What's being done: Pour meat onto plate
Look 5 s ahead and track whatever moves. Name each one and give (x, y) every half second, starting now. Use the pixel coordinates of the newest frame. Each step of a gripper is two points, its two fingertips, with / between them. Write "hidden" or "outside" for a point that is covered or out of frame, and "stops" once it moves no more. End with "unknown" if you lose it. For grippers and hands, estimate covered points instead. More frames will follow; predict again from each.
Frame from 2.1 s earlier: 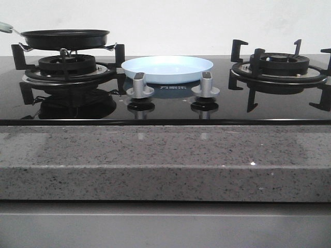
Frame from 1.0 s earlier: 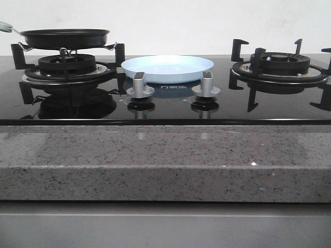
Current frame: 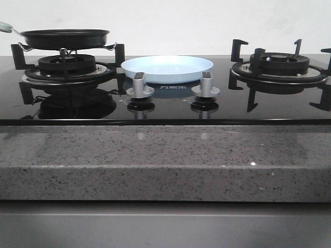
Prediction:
light blue plate: (167, 69) (167, 69) (167, 69) (167, 69) (167, 69) (167, 69) (166, 60) (165, 37) (167, 54) (169, 75) (165, 75)
robot's right gripper: outside outside outside (249, 11)/(275, 15) (212, 38)/(232, 41) (195, 61)/(212, 65) (202, 64)/(203, 65) (203, 22)/(204, 22) (212, 40)/(213, 40) (210, 57)/(211, 57) (210, 57)/(211, 57)

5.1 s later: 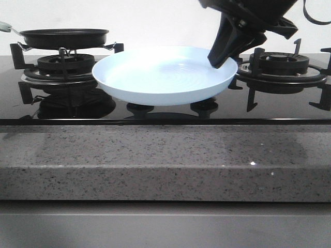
black frying pan: (64, 39) (64, 39) (64, 39) (64, 39) (64, 39) (64, 39) (65, 33) (64, 20) (77, 2) (102, 3) (126, 4)
brown meat slices: hidden hidden hidden hidden hidden hidden (57, 32) (56, 25) hidden hidden (138, 11)

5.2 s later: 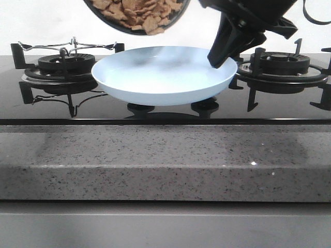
light blue plate: (164, 75) (164, 75) (164, 75) (164, 75) (164, 75) (164, 75) (164, 75) (164, 75) (165, 76) (172, 54) (174, 57)
black frying pan: (136, 4) (125, 4) (115, 4) (82, 9) (68, 30) (67, 37) stops
brown meat slices: (138, 11) (142, 41) (147, 70) (147, 75) (147, 75) (147, 75) (147, 75) (147, 75) (147, 76) (159, 54) (165, 57)
robot's right gripper: (210, 57)/(211, 58) (209, 57)/(211, 57) (209, 57)/(211, 57) (209, 57)/(211, 57) (209, 57)/(211, 57) (209, 57)/(211, 57) (209, 57)/(211, 57) (209, 57)/(211, 57) (209, 58)/(211, 59) (222, 15)/(223, 16) (207, 45)/(209, 45)

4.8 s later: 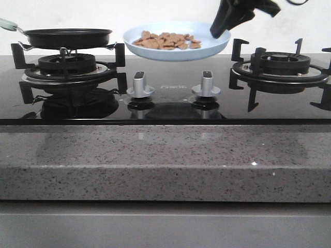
light blue plate: (177, 41) (172, 73) stops
brown meat slices: (166, 41) (164, 72) stops
robot's right gripper: (211, 31)/(212, 31) (201, 51)/(214, 54) outside/(221, 3) outside outside outside outside stops

